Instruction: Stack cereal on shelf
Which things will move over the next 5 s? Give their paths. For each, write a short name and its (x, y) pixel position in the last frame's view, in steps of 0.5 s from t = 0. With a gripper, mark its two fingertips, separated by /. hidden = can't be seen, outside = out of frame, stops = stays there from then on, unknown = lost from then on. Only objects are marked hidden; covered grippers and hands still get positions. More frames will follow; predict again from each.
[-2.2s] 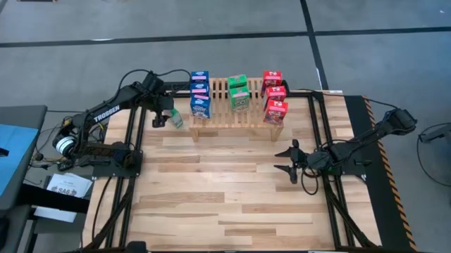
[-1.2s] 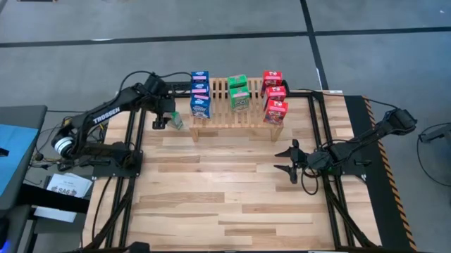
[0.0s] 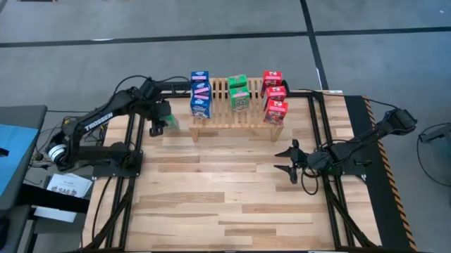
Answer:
green cereal box: (171, 121) (169, 123) (169, 125) (187, 130) (211, 145) (221, 160) (222, 165) (223, 167) stops
robot's left gripper: (167, 117)/(168, 125) (161, 115)/(163, 123) (161, 119)/(163, 128) (177, 119)/(178, 128) (209, 139)/(209, 148) (220, 158)/(220, 167) (222, 162)/(222, 171) (223, 157)/(222, 172) (209, 150)/(208, 166) (189, 151)/(186, 167) (184, 153)/(182, 168)

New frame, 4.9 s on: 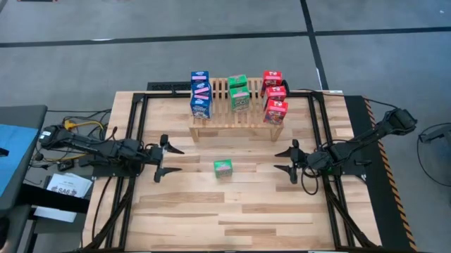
robot's right gripper: (273, 166)/(274, 155) (273, 166)/(274, 155) (273, 166)/(274, 155) (273, 166)/(274, 155) (273, 166)/(274, 155) (271, 165)/(272, 154) (270, 156)/(271, 142) (253, 156)/(254, 142) (235, 162)/(236, 148) (225, 173)/(224, 160) (221, 172)/(221, 159)

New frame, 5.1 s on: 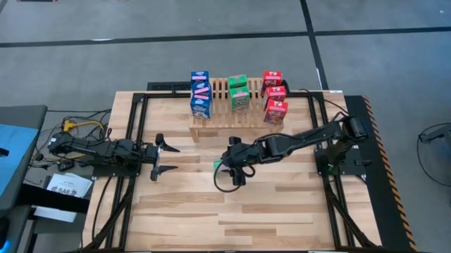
green cereal box: (223, 169) (223, 169) (223, 169) (223, 169) (224, 168) (226, 163) (233, 140) (235, 125) (237, 115) stops
robot's right gripper: (222, 172)/(221, 159) (222, 172)/(221, 156) (221, 173)/(220, 158) (224, 173)/(224, 158) (225, 171)/(225, 161) (228, 169)/(227, 160) (234, 147)/(234, 136) (243, 121)/(244, 110) (241, 118)/(242, 108) stops

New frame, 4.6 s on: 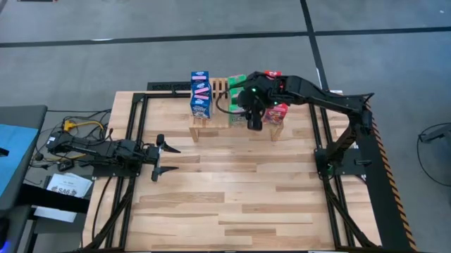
robot's right gripper: (241, 116)/(242, 105) (241, 116)/(242, 104) (244, 114)/(245, 101) (262, 125)/(261, 112) (280, 138)/(279, 125) (278, 146)/(277, 135) (275, 150)/(274, 140) (275, 152)/(274, 143) stops

